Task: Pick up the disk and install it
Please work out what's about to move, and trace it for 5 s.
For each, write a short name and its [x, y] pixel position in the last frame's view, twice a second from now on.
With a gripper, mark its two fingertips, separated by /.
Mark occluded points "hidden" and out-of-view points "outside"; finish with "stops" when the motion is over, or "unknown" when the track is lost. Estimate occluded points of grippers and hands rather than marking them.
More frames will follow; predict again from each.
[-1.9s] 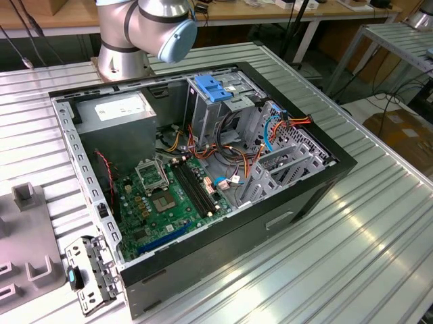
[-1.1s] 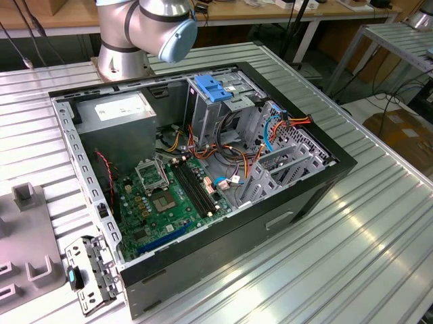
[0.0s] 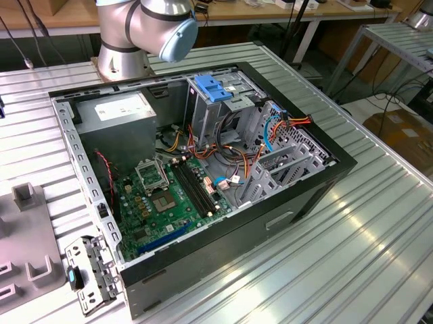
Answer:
hard disk in blue caddy: [1, 107] [2, 97] [3, 89] [4, 84] [6, 79] [7, 75] [9, 72] [11, 70] [15, 69] [21, 67] [28, 65]

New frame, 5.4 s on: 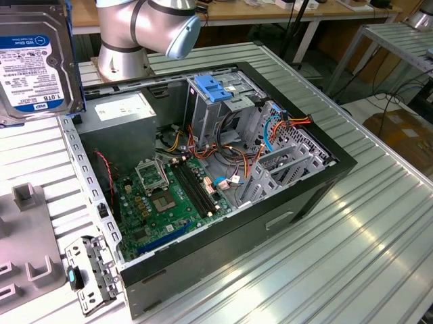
hard disk in blue caddy: [35, 64] [43, 63] [51, 62] [59, 62] [66, 61] [74, 60] [80, 59] [87, 58] [101, 56] [111, 55] [119, 55]
gripper: outside outside [1, 35]/[3, 48] [11, 34]/[14, 47] [23, 34]/[26, 46] [34, 33]/[38, 45] [43, 32]/[47, 44] [52, 32]/[57, 44] [67, 31]/[72, 42] [78, 30]/[84, 41] [88, 29]/[94, 41]

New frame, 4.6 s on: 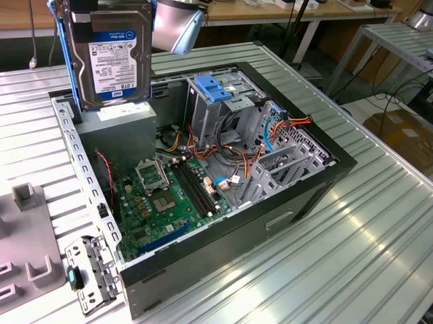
hard disk in blue caddy: [112, 55] [121, 55] [129, 56] [135, 58] [136, 59] [138, 60] [139, 61] [141, 63] [144, 66] [147, 70] [150, 74]
gripper: [79, 30]/[85, 41] [91, 30]/[97, 41] [98, 32]/[104, 43] [105, 35]/[112, 46] [108, 36]/[115, 47] [109, 36]/[116, 47] [109, 36]/[116, 47] [111, 38]/[118, 50] [114, 42]/[121, 54] [117, 47]/[125, 59] [120, 51]/[128, 63]

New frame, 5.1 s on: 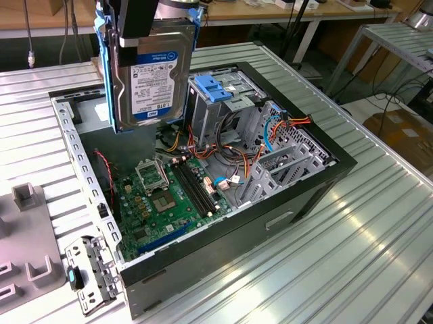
hard disk in blue caddy: [151, 75] [162, 77] [174, 76] [183, 76] [188, 77] [193, 78] [199, 79] [200, 80] [201, 82] [202, 82] [205, 86]
gripper: [120, 51]/[128, 64] [131, 54]/[139, 67] [144, 53]/[153, 65] [159, 51]/[168, 63] [168, 50]/[177, 61] [169, 51]/[179, 63] [173, 55]/[183, 67] [177, 59]/[187, 72] [177, 60]/[187, 72] [177, 60]/[187, 72] [179, 62]/[189, 75]

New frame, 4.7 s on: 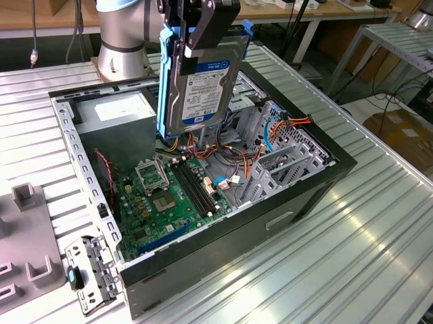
hard disk in blue caddy: [202, 82] [207, 88] [217, 96] [229, 98] [245, 94] [257, 93] [262, 95] [272, 100] [281, 103] [288, 105] [294, 106]
gripper: [177, 60]/[187, 72] [182, 65]/[193, 78] [191, 76]/[202, 90] [201, 77]/[213, 91] [222, 73]/[233, 86] [235, 71]/[247, 83] [240, 74]/[252, 87] [251, 83]/[264, 97] [262, 82]/[275, 95] [269, 83]/[282, 96] [277, 87]/[291, 100]

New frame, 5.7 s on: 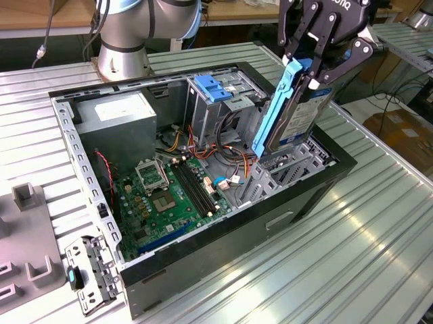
hard disk in blue caddy: [302, 106] [304, 106] [305, 105] [305, 105] [306, 107] [306, 109] [306, 114] [305, 118] [304, 120] [302, 123] [300, 126]
gripper: [287, 86]/[300, 99] [291, 85]/[304, 98] [291, 85]/[305, 98] [291, 85]/[305, 98] [291, 86]/[305, 98] [295, 89]/[308, 101] [295, 94]/[307, 106] [293, 99]/[306, 111] [292, 102]/[305, 114] [291, 106]/[303, 118] [290, 108]/[302, 120]

